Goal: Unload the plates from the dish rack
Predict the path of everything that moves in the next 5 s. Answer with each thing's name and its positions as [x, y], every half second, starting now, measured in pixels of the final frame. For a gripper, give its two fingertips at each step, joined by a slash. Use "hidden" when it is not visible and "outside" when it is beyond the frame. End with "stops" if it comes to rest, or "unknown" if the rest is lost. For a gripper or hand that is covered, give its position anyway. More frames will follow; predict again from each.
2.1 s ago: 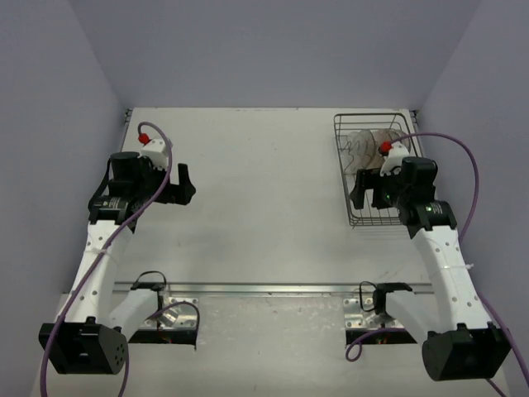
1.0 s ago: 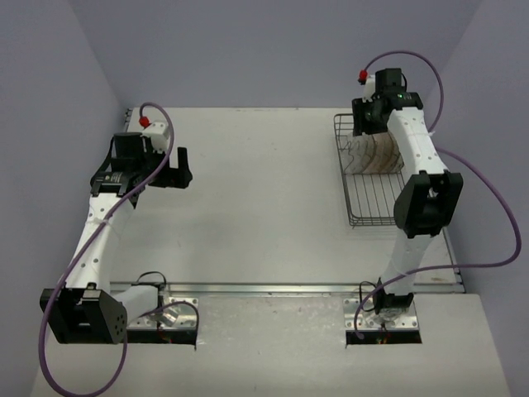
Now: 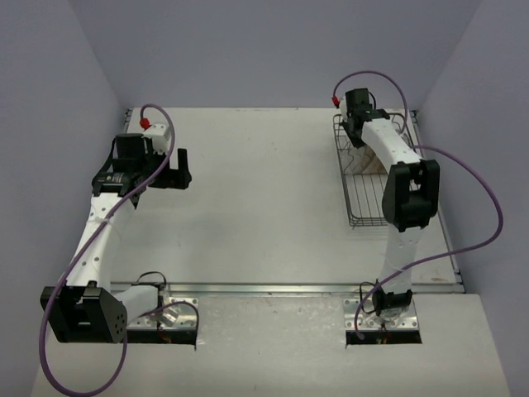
clear plate: [354, 153] [354, 136] [333, 133] [277, 176] [257, 190] [246, 182] [207, 172] [178, 182] [177, 192] stops
robot's left gripper: [162, 173]/[190, 179] [160, 173]/[189, 179] [177, 160]/[202, 171] [227, 165]/[241, 176] [240, 177]/[245, 181] [228, 176]/[228, 176] [193, 157]/[193, 157] [158, 171]/[158, 171] [164, 184]/[165, 184] [157, 180]/[169, 182] [128, 109]/[155, 119]
robot's right gripper: [363, 144]/[364, 143] [365, 123]/[365, 123] [356, 95]/[356, 95] [277, 173]/[277, 173] [270, 173]/[270, 173] [263, 177]/[275, 168] [292, 166]/[314, 157] [298, 173]/[321, 162] [299, 173]/[321, 162] [306, 168]/[329, 158] [360, 149]/[378, 145]

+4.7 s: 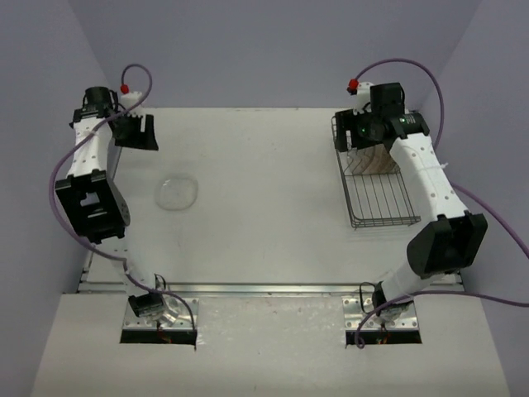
grey translucent plate: [362, 152] [362, 152] [363, 152] [369, 133] [346, 121] [293, 144] [272, 158] [265, 159] [214, 152] [179, 181] [178, 188]
robot's left gripper: [142, 145]/[158, 148] [138, 121]/[165, 131] [138, 128]/[164, 137] [137, 128]/[165, 136] [177, 141]/[199, 146] [224, 160]/[239, 164] [242, 162]/[252, 165] [249, 165]/[250, 165] [197, 154]/[197, 154] [162, 180]/[163, 180] [159, 184]/[162, 184]
robot's right gripper: [337, 146]/[358, 141] [363, 141]/[378, 137] [368, 142]/[375, 140] [379, 117]/[379, 117] [366, 107]/[366, 107] [303, 144]/[303, 144] [285, 154]/[285, 154] [278, 152]/[279, 152] [285, 142]/[309, 147] [307, 149]/[332, 152] [308, 150]/[333, 152]

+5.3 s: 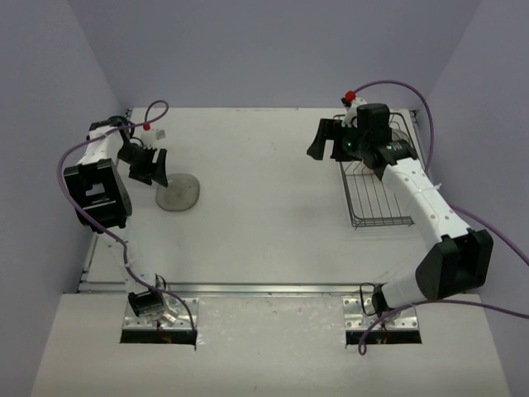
wire dish rack: [382, 170] [382, 170] [382, 170] [382, 170] [382, 170] [381, 170] [376, 171] [371, 174] [366, 176] stops
clear plate: [373, 151] [373, 151] [373, 151] [373, 151] [373, 151] [372, 152] [361, 149] [321, 152] [281, 155] [247, 155] [218, 155]
brown translucent plate: [380, 151] [380, 151] [380, 151] [380, 151] [380, 151] [380, 151] [372, 154] [366, 156] [361, 158] stops
clear plate: [387, 151] [387, 151] [387, 151] [387, 151] [387, 151] [386, 151] [378, 152] [373, 155] [367, 157] stops
grey translucent plate: [393, 151] [393, 151] [393, 151] [393, 151] [393, 151] [392, 151] [384, 151] [379, 153] [374, 155] stops
robot's left gripper: [154, 183]/[167, 186] [122, 143]/[145, 148] [143, 138]/[166, 147] [141, 138]/[164, 147] [139, 138]/[163, 145] [140, 138]/[164, 146] [139, 138]/[166, 147] [161, 137]/[186, 146] [216, 158]/[232, 166] [232, 167]/[237, 169] [198, 162]/[198, 162]
robot's right gripper: [310, 151]/[335, 152] [344, 135]/[361, 131] [390, 146]/[401, 144] [386, 146]/[394, 145] [384, 145]/[390, 145] [382, 150]/[384, 150] [371, 134]/[371, 134] [368, 101]/[368, 101] [299, 140]/[299, 140] [273, 158]/[273, 158] [269, 155]/[290, 152]

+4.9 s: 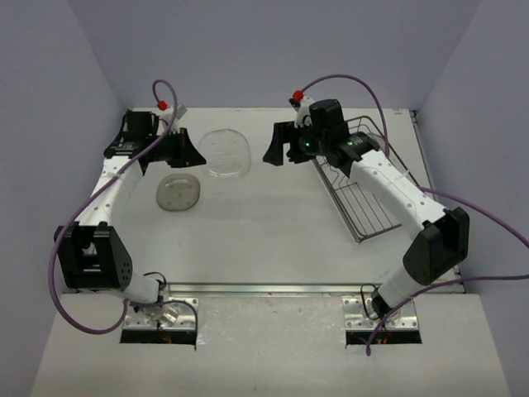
wire dish rack: [364, 178] [364, 178] [364, 178] [364, 178] [364, 178] [364, 178] [364, 178] [366, 176] [374, 171] stops
clear plate: [224, 154] [196, 170] [178, 193] stops
brown translucent plate: [358, 160] [358, 160] [358, 160] [358, 160] [358, 160] [358, 160] [358, 160] [361, 158] [371, 154] [377, 149] [353, 131]
clear plate: [365, 158] [365, 158] [365, 158] [365, 158] [365, 158] [365, 158] [365, 158] [368, 156] [377, 152] [385, 151] [382, 151]
grey translucent plate: [371, 156] [371, 156] [371, 156] [371, 156] [371, 156] [371, 156] [371, 156] [374, 154] [382, 151] [391, 151] [388, 151]
robot's left gripper: [206, 161]/[206, 161] [169, 178]/[169, 178] [155, 192]/[158, 192] [145, 178]/[160, 178] [132, 149]/[151, 153] [133, 151]/[152, 155] [136, 151]/[156, 155] [137, 151]/[156, 155] [135, 150]/[156, 154] [134, 149]/[161, 153] [135, 148]/[163, 152]
robot's right gripper: [265, 158]/[286, 154] [304, 148]/[327, 147] [306, 156]/[328, 155] [322, 141]/[342, 137] [369, 135]/[381, 130] [369, 133]/[380, 128] [364, 131]/[373, 126] [363, 147]/[367, 145] [378, 137]/[378, 137] [387, 136]/[387, 136] [367, 101]/[367, 101]

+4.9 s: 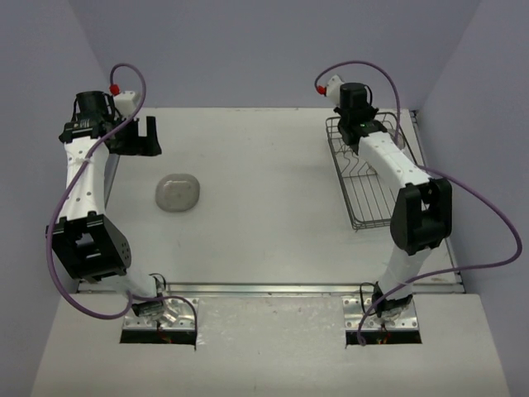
brown translucent plate: [355, 133] [336, 116] [304, 135] [268, 163] [270, 155] [239, 162] [187, 178] [171, 187] [174, 189] stops
robot's left gripper: [134, 148]/[161, 152] [173, 145]/[194, 149] [234, 156]/[246, 156] [247, 161]/[252, 160] [253, 165]/[255, 165] [237, 161]/[237, 161] [170, 182]/[170, 182] [153, 194]/[153, 194] [157, 195]/[158, 195] [150, 190]/[163, 185] [130, 167]/[137, 166]
robot's right gripper: [371, 108]/[371, 108] [365, 96]/[365, 96] [305, 147]/[305, 147] [284, 157]/[284, 157] [285, 142]/[285, 142] [275, 141]/[300, 144] [316, 141]/[342, 144] [316, 145]/[342, 147] [316, 147]/[342, 148] [316, 147]/[342, 149] [327, 147]/[355, 146]

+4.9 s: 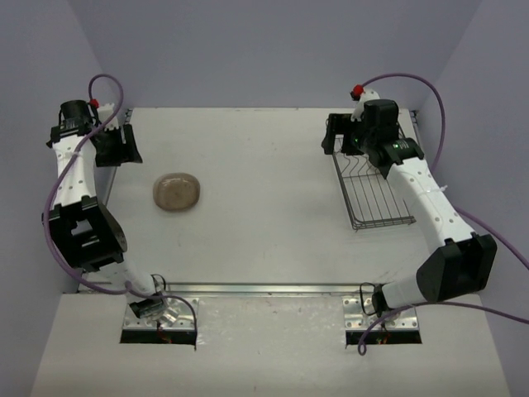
robot's left gripper: [125, 163]/[142, 162] [135, 178]/[135, 178] [149, 172]/[151, 172] [147, 167]/[156, 169] [147, 168]/[156, 169] stops
robot's right gripper: [324, 143]/[353, 142] [335, 148]/[363, 145] [393, 143]/[409, 140] [397, 137]/[410, 134] [396, 133]/[406, 132] [396, 132]/[405, 132] [396, 133]/[398, 132] [391, 129]/[391, 129] [394, 128]/[394, 128] [385, 135]/[392, 132] [384, 139]/[388, 137]

